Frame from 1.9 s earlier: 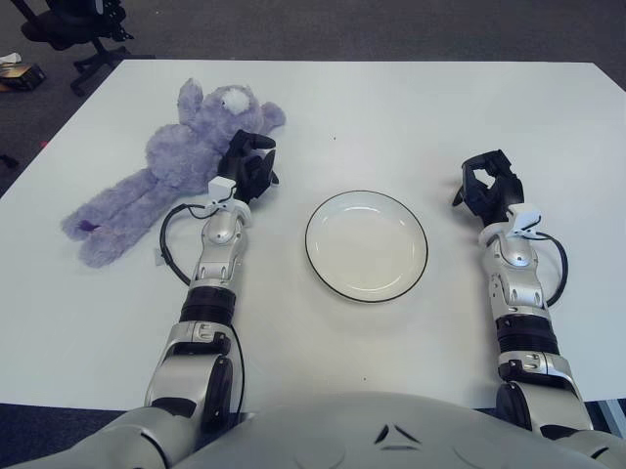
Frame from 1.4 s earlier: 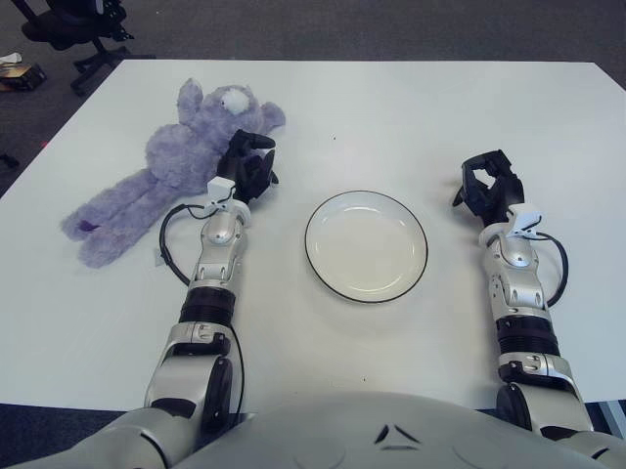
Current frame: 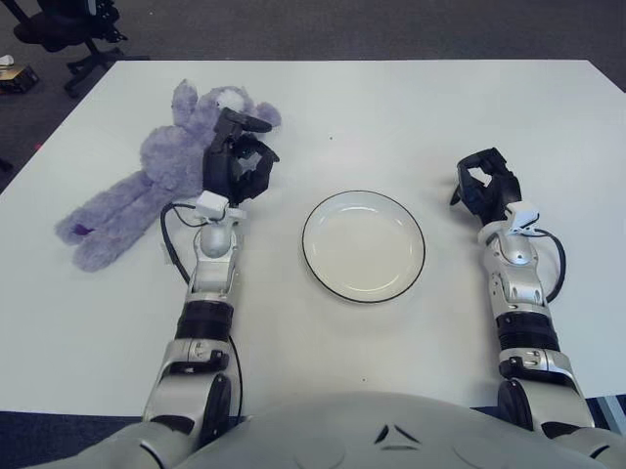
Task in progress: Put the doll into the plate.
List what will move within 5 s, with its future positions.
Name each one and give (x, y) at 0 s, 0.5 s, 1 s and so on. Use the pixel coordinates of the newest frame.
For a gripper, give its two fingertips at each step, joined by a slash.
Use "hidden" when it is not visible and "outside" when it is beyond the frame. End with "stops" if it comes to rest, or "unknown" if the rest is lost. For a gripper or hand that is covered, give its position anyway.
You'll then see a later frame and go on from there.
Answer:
left gripper: (249, 140)/(271, 128) (240, 144)/(244, 116) (231, 148)/(217, 104) (223, 152)/(195, 95) (218, 152)/(192, 103) (211, 151)/(183, 91) (206, 153)/(172, 67) (206, 161)/(166, 63) (210, 170)/(170, 73) (215, 179)/(178, 86) (218, 186)/(183, 98)

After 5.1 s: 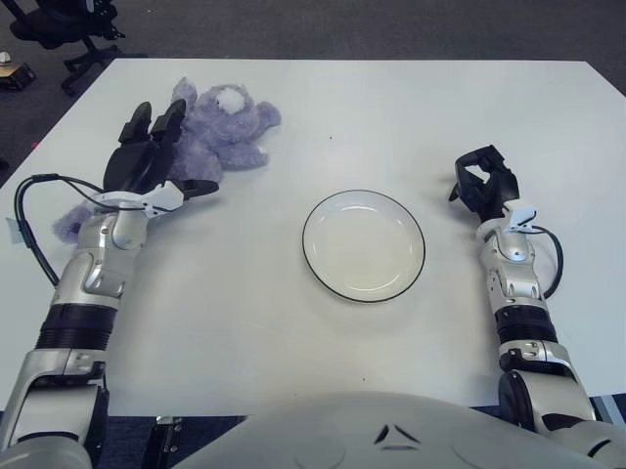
purple plush rabbit: (176, 165) (177, 166) (177, 166) (177, 166) (177, 168) (176, 170) (177, 170) (178, 169) (182, 161) (186, 138) (195, 121)
left gripper: (218, 187)/(183, 100) (229, 191)/(192, 114) (231, 196)/(194, 118) (231, 196)/(194, 118) (228, 192)/(194, 124) (225, 185)/(197, 133) (223, 182)/(201, 137) (222, 183)/(205, 140) (224, 179)/(212, 137) (227, 159)/(219, 118) (241, 149)/(236, 112)

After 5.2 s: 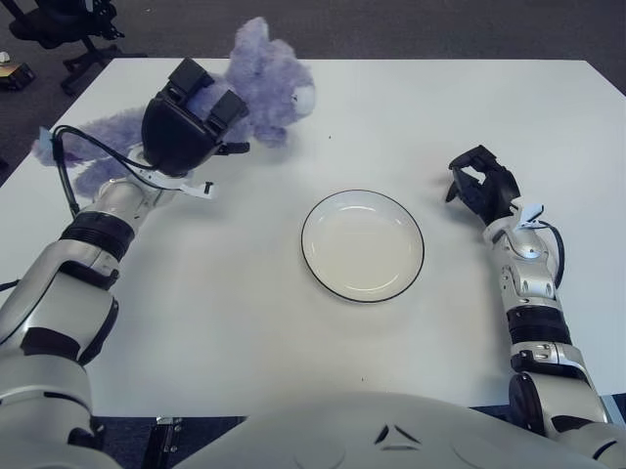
purple plush rabbit: (200, 115) (246, 143) (246, 149) (266, 155) (266, 149) stops
left gripper: (249, 148)/(245, 112) (273, 187)/(275, 156) (271, 194)/(279, 167) (270, 193)/(294, 173) (268, 182)/(294, 157) (266, 180)/(303, 131) (273, 178)/(306, 117) (280, 180)/(299, 101) (264, 150)/(264, 78) (242, 126)/(236, 68) (235, 112)/(235, 75)
right gripper: (454, 169)/(449, 166) (449, 170)/(444, 167) (447, 170)/(442, 167) (444, 171)/(440, 168) (441, 173)/(438, 170) (441, 173)/(437, 170) (442, 173)/(438, 170) (446, 173)/(442, 170) (450, 172)/(445, 169) stops

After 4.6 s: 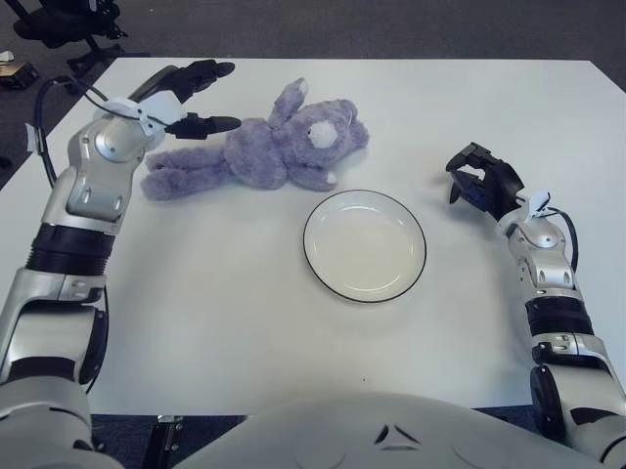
purple plush rabbit: (268, 149) (268, 149) (268, 149) (268, 149) (272, 151) (280, 156) (284, 158) (285, 160) (286, 162) (287, 163) (283, 167)
left gripper: (241, 123)/(235, 66) (234, 110)/(235, 77) (238, 107)/(243, 88) (252, 121)/(258, 107) (265, 134)/(270, 121) (278, 144)/(281, 127) (284, 149)/(282, 129) (283, 156)/(284, 132) (282, 163)/(286, 134) (281, 170)/(288, 137) (278, 173)/(284, 138)

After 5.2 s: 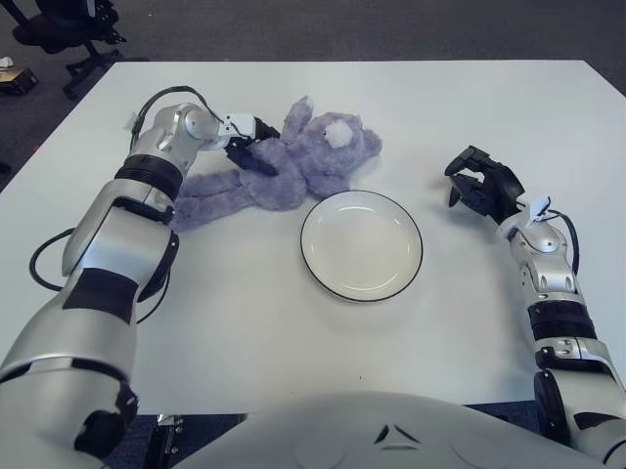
purple plush rabbit: (282, 168) (276, 167) (277, 166) (278, 157) (278, 143) (274, 114) (262, 83) (245, 57) (270, 107) (282, 133) (285, 137)
left gripper: (277, 173)/(282, 138) (275, 168)/(271, 134) (275, 166)/(273, 133) (276, 157)/(277, 121) (273, 152)/(278, 111) (266, 132)/(272, 88) (254, 105)/(265, 56) (246, 88)/(266, 42) (265, 137)/(288, 106) (276, 165)/(299, 144) (281, 177)/(303, 155)

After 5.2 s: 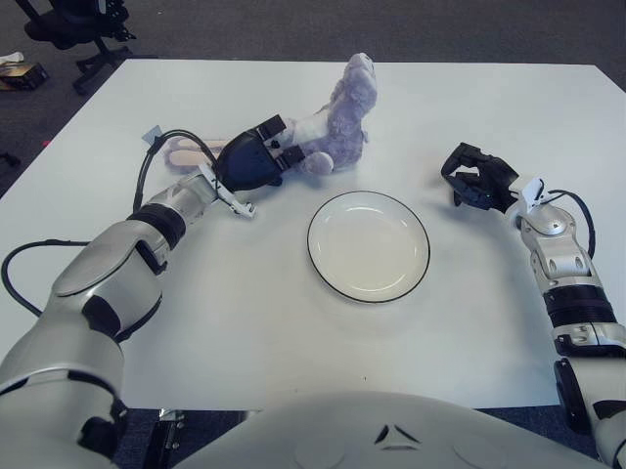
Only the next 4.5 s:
purple plush rabbit: (287, 137) (290, 137) (293, 131) (297, 125) stops
left gripper: (282, 182)/(304, 156) (286, 183)/(305, 157) (282, 166)/(298, 126) (278, 149)/(291, 95) (280, 129)/(287, 59) (274, 111)/(277, 30) (271, 103)/(273, 25) (279, 113)/(283, 47) (290, 128)/(297, 75) (296, 142)/(304, 90)

